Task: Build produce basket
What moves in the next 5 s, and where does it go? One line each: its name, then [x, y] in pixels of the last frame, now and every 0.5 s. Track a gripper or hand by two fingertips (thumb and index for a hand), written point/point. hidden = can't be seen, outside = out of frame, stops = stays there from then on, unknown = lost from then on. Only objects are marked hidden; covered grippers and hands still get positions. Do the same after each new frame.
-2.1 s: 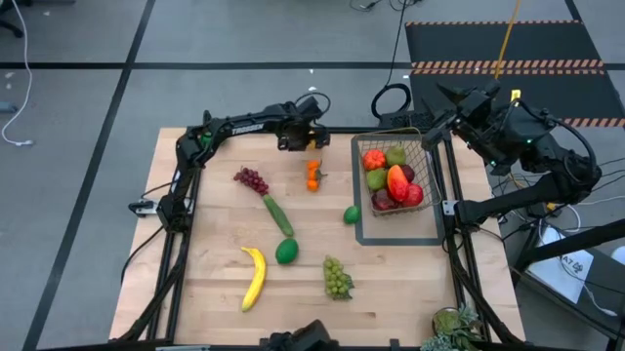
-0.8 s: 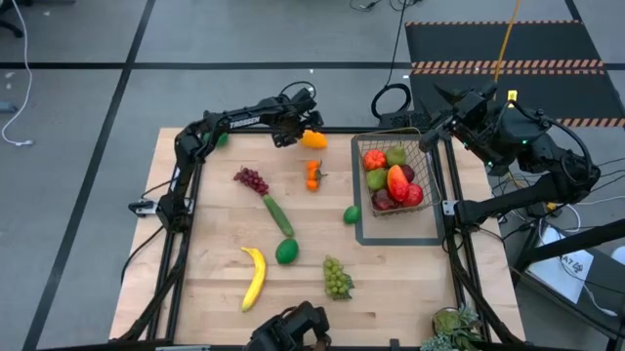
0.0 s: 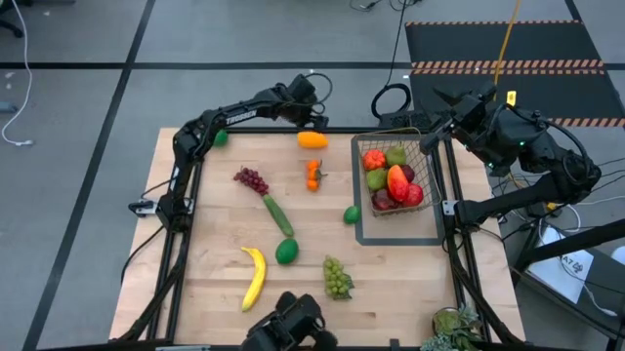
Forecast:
yellow-orange mango: [311, 139] [311, 139] [312, 140] [314, 140] [319, 146] [336, 136] [332, 148] [322, 158] [314, 160] [313, 162] [315, 167]
human hand: outside [275, 321]/[292, 310] [268, 322]/[283, 309] [266, 324]/[279, 310] [273, 333]/[287, 325] outside outside outside outside outside outside
robot's left gripper: [310, 122]/[325, 128] [317, 126]/[318, 146] [308, 131]/[309, 151] [305, 133]/[308, 151] [312, 141]/[314, 155] [326, 130]/[330, 147] [326, 136]/[330, 156] [314, 154]/[317, 173] [310, 156]/[312, 176] stops
robot's right gripper: [418, 102]/[431, 90] [418, 103]/[430, 91] [416, 105]/[428, 93] [410, 112]/[422, 100] [406, 117]/[417, 105] [393, 126]/[402, 122] [352, 149]/[362, 152] [319, 163]/[331, 166] [317, 166]/[325, 168] [316, 159]/[328, 163] [316, 155]/[326, 158]

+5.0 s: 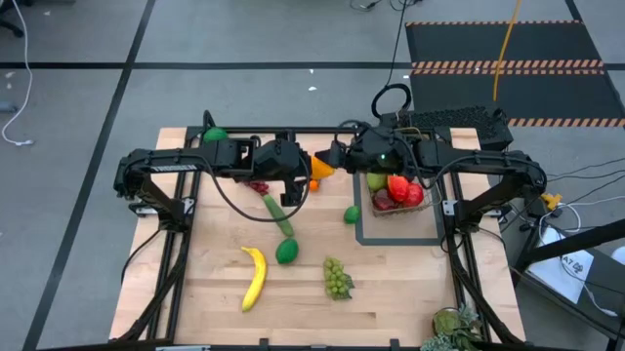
yellow-orange mango: [315, 167] [315, 163] [320, 156] [365, 145] [378, 149] [372, 163] stops
robot's left gripper: [310, 158]/[312, 178] [309, 154]/[311, 174] [306, 149]/[311, 171] [283, 146]/[296, 168] [277, 137]/[290, 151] [280, 143]/[295, 154] [266, 180]/[279, 192] [267, 223]/[279, 238] [244, 257]/[260, 267] [246, 277]/[264, 280] [246, 280]/[262, 285]
robot's right gripper: [316, 155]/[326, 158] [315, 166]/[327, 168] [319, 161]/[328, 162] [365, 146]/[376, 145] [382, 148]/[394, 145] [376, 167]/[392, 164] [381, 155]/[394, 158] [369, 164]/[376, 168] [355, 185]/[360, 185] [368, 209]/[367, 202] [381, 219]/[378, 210]

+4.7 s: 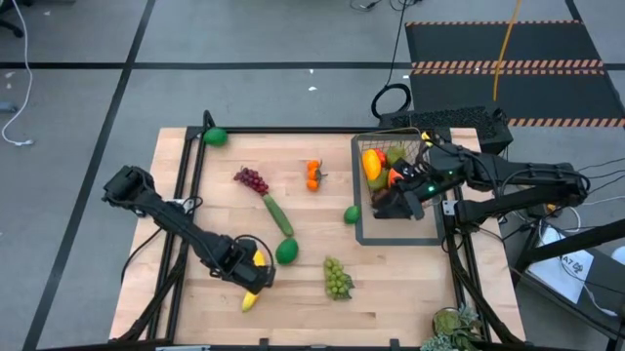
yellow banana: [256, 278] [257, 278] [255, 273] [261, 234] [255, 198] [259, 182] [277, 180] [298, 174] [305, 166] [307, 159] [337, 150]
robot's left gripper: [243, 278]/[261, 281] [250, 280]/[264, 289] [252, 278]/[257, 283] [259, 247]/[263, 253] [261, 207]/[262, 214] [267, 186]/[265, 193] [286, 193]/[284, 200] [312, 188]/[313, 195] [310, 177]/[312, 185] [309, 176]/[311, 188] [295, 184]/[302, 205]
robot's right gripper: [375, 216]/[372, 208] [383, 218]/[380, 210] [372, 194]/[374, 190] [351, 170]/[351, 170] [333, 177]/[324, 170] [301, 172]/[299, 167] [297, 164]/[295, 160] [297, 164]/[295, 161] [300, 151]/[299, 148] [301, 149]/[300, 147] [338, 129]/[334, 124]

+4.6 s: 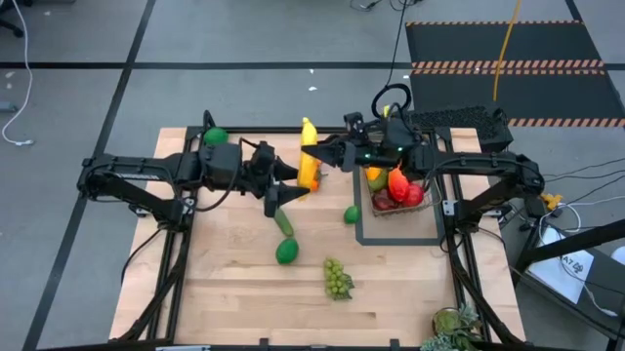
yellow banana: [308, 158] [345, 149] [382, 139] [414, 132] [424, 132] [423, 122] [425, 105] [446, 105] [463, 110] [451, 123] [432, 137]
robot's left gripper: [308, 175]/[310, 191] [294, 184]/[302, 204] [298, 166]/[308, 178] [308, 182]/[319, 187] [338, 189]/[347, 193] [338, 182]/[347, 185] [339, 184]/[348, 187] [339, 184]/[348, 187] [338, 183]/[347, 185] [339, 185]/[347, 186] [338, 189]/[347, 192]
robot's right gripper: [303, 147]/[302, 145] [351, 127]/[345, 122] [403, 115]/[391, 110] [422, 133]/[408, 127] [434, 135]/[420, 128] [431, 124]/[418, 114] [428, 111]/[418, 100] [451, 120]/[444, 102] [469, 125]/[462, 107] [470, 121]/[456, 110] [448, 118]/[434, 115]

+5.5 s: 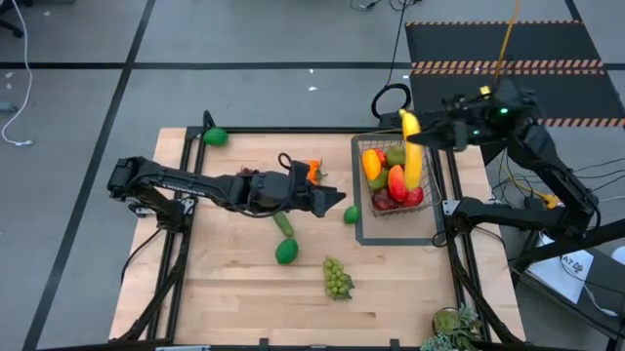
yellow banana: [412, 151] [392, 172] [402, 165] [406, 160] [402, 161] stops
robot's left gripper: [338, 190]/[347, 195] [329, 211]/[339, 219] [304, 234]/[315, 246] [300, 228]/[310, 241] [300, 228]/[310, 240] [292, 223]/[307, 228] [280, 217]/[297, 216] [283, 227]/[300, 224] [288, 250]/[305, 256] [287, 252]/[305, 264] [277, 240]/[296, 256]
robot's right gripper: [407, 139]/[404, 138] [381, 159]/[383, 159] [386, 145]/[392, 145] [394, 156]/[403, 153] [391, 153]/[404, 146] [386, 149]/[397, 142] [391, 160]/[397, 150] [394, 167]/[398, 157] [396, 170]/[399, 159] [394, 170]/[397, 158] [385, 161]/[388, 150]

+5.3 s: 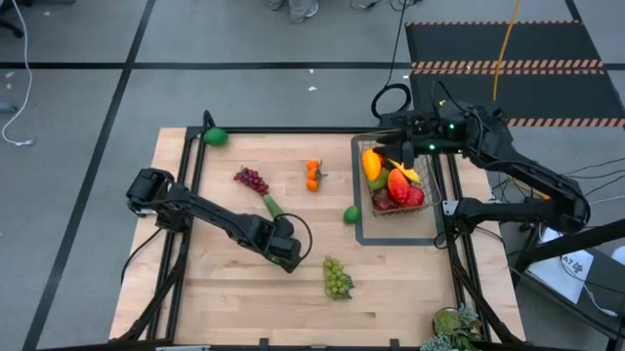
large green lime: hidden hidden [327, 248] [348, 209] [335, 155] [310, 124] [292, 115] [291, 114] [294, 115] [311, 168] [317, 202]
robot's left gripper: [273, 243]/[292, 258] [278, 248]/[289, 261] [319, 248]/[331, 258] [350, 210]/[362, 220] [339, 148]/[345, 162] [300, 106]/[305, 135] [291, 96]/[301, 132] [291, 95]/[300, 132] [297, 104]/[301, 132] [310, 164]/[317, 178] [312, 192]/[318, 214]
robot's right gripper: [373, 150]/[376, 142] [371, 149]/[373, 142] [372, 168]/[370, 157] [372, 179]/[369, 168] [373, 169]/[368, 162] [369, 149]/[368, 149] [369, 151]/[367, 152] [368, 158]/[366, 159] [368, 161]/[367, 156] [365, 166]/[364, 158] [338, 188]/[343, 193]

